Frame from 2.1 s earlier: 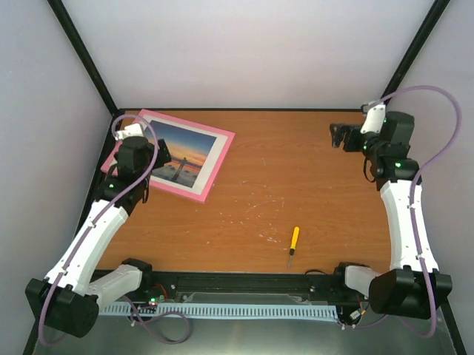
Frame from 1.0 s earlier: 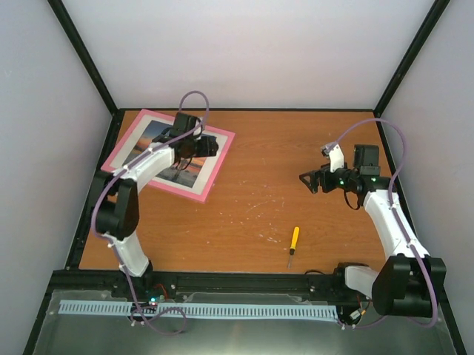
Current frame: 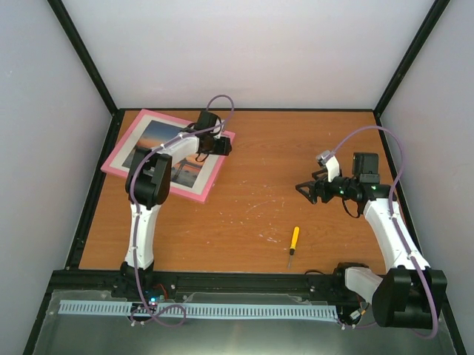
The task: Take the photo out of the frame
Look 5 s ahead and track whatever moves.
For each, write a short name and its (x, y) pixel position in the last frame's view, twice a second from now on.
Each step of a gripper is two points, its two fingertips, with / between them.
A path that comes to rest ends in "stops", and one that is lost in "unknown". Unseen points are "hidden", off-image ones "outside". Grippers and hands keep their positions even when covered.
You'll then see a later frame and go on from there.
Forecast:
pink picture frame with sunset photo: (171, 152) (175, 153) (194, 160) (216, 169) (216, 169) (216, 169) (216, 170) (217, 172) (217, 175) (217, 175) (221, 178)
robot's left gripper: (218, 149)/(231, 150) (225, 149)/(237, 151) (254, 165)/(264, 170) (252, 187)/(264, 195) (194, 175)/(222, 180) (179, 197)/(204, 188) (192, 209)/(214, 199) (190, 212)/(212, 200) (168, 206)/(189, 190) (169, 204)/(189, 189) (177, 197)/(194, 185)
robot's right gripper: (297, 187)/(312, 176) (297, 188)/(313, 176) (297, 188)/(314, 176) (297, 188)/(314, 176) (298, 175)/(316, 164) (283, 167)/(293, 162) (273, 178)/(281, 174) (277, 197)/(283, 194) (279, 197)/(285, 192) (269, 172)/(276, 167) (272, 195)/(276, 192)

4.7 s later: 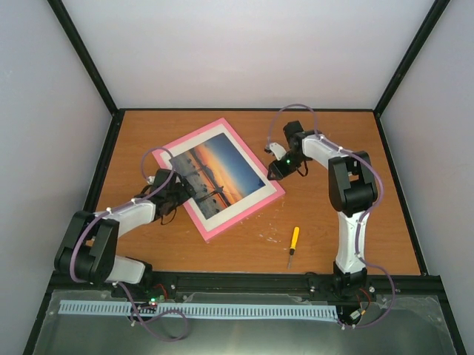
pink picture frame with sunset photo: (217, 175) (224, 180) (232, 180) (233, 180) (233, 180) (233, 180) (234, 180) (238, 180) (240, 170) stops
robot's left gripper: (172, 201)/(191, 187) (181, 195)/(197, 184) (188, 190)/(204, 182) (180, 171)/(197, 165) (179, 167)/(202, 172) (172, 171)/(197, 177) (180, 175)/(199, 181) (198, 181)/(210, 189) (222, 187)/(232, 203) (232, 206)/(236, 222) (229, 200)/(232, 213)
robot's right gripper: (268, 179)/(274, 176) (277, 207)/(281, 204) (281, 213)/(287, 208) (277, 211)/(281, 202) (266, 226)/(266, 216) (268, 229)/(267, 219) (267, 228)/(266, 222) (269, 227)/(268, 223) (269, 209)/(269, 204) stops

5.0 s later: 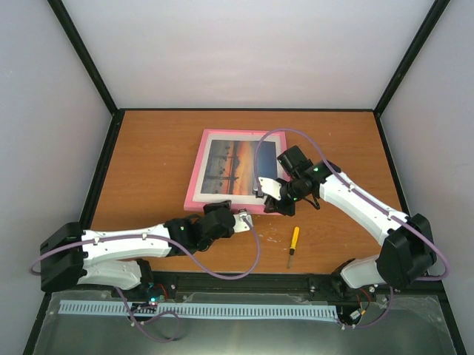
pink picture frame with sunset photo: (240, 169) (239, 169) (233, 168) (228, 166) (226, 165) (225, 166) (227, 166) (237, 168) (246, 178) (252, 179) (254, 180)
robot's left gripper: (229, 201)/(232, 212) (230, 202)/(232, 209) (225, 199)/(227, 205) (224, 186)/(226, 194) (221, 181)/(223, 188) (223, 183)/(225, 190) (225, 180)/(226, 187) (187, 150)/(214, 177) (192, 178)/(211, 206) (202, 191)/(214, 213) (209, 198)/(213, 206)
robot's right gripper: (266, 210)/(266, 206) (265, 208)/(265, 204) (271, 196)/(273, 180) (292, 202)/(296, 179) (288, 189)/(291, 168) (284, 183)/(284, 167) (280, 181)/(279, 172) (292, 174)/(292, 168) (308, 181)/(307, 174) (315, 182)/(314, 176) (316, 183)/(314, 176)

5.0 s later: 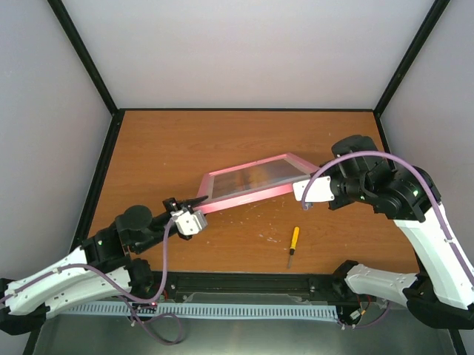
pink picture frame with sunset photo: (254, 180) (259, 180) (266, 177) (274, 183) (279, 187) (279, 188) (275, 172) (270, 150) (249, 145) (252, 147) (254, 148)
robot's left gripper: (209, 198)/(213, 206) (221, 193)/(224, 201) (239, 184)/(242, 192) (236, 183)/(246, 206) (237, 192)/(243, 204) (240, 192)/(244, 202) (238, 186)/(241, 194) (226, 147)/(231, 153) (202, 136)/(206, 138) (205, 141)/(209, 144) (206, 141)/(210, 143)
robot's right gripper: (316, 182)/(314, 176) (302, 189)/(298, 168) (287, 186)/(286, 179) (296, 184)/(295, 178) (302, 190)/(300, 183) (302, 191)/(301, 184) (297, 180)/(299, 149) (300, 121)/(324, 88) (315, 129)/(339, 111) (303, 151)/(323, 139) (292, 150)/(301, 140)

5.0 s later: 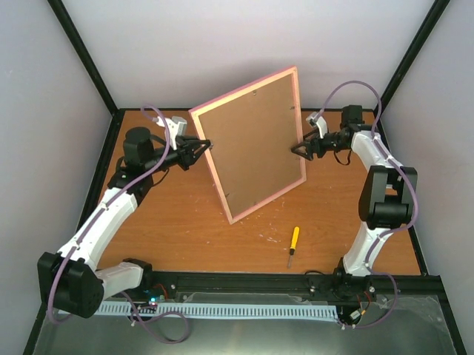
pink picture frame with sunset photo: (254, 148) (249, 159) (245, 163) (242, 176) (241, 191) (240, 199) (240, 199) (240, 199) (237, 192) (235, 185) (239, 183)
yellow-handled screwdriver: (293, 246) (293, 246) (293, 246) (293, 248) (293, 249) (293, 249) (293, 249) (293, 249) (290, 245) (286, 237) (285, 240)
robot's left gripper: (206, 141)/(210, 143) (194, 140)/(197, 141) (194, 134)/(197, 132) (197, 145)/(200, 142) (184, 139)/(191, 134) (175, 149)/(185, 143) (185, 195)/(195, 190) (189, 206)/(198, 201) (191, 199)/(195, 197) (189, 177)/(193, 175) (194, 177)/(199, 176)
robot's right gripper: (292, 150)/(301, 140) (294, 163)/(297, 160) (290, 169)/(292, 169) (285, 186)/(287, 187) (284, 192)/(287, 193) (283, 185)/(289, 186) (290, 168)/(301, 163) (290, 172)/(301, 167) stops

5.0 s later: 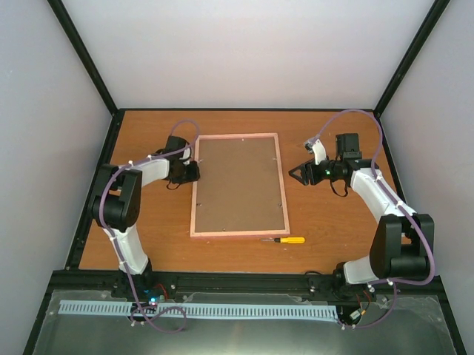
yellow-handled screwdriver: (285, 240) (285, 240) (285, 240) (285, 240) (285, 241) (277, 229) (259, 217) (253, 219) (254, 226) (254, 230) (259, 214)
robot's left gripper: (193, 177)/(200, 176) (179, 156)/(203, 152) (162, 148)/(189, 149) (158, 156)/(185, 154) (154, 154)/(181, 152) (175, 155)/(190, 158) (232, 197)/(241, 211) (239, 207)/(241, 224) (242, 213)/(242, 225) (244, 218)/(244, 226) (246, 214)/(247, 219)
robot's right gripper: (289, 173)/(300, 168) (292, 174)/(303, 166) (296, 217)/(301, 202) (300, 242)/(301, 227) (296, 245)/(296, 236) (295, 235)/(295, 232) (266, 218)/(267, 215) (258, 227)/(259, 225) (259, 232)/(259, 230) (259, 233)/(260, 231) (261, 226)/(262, 217)

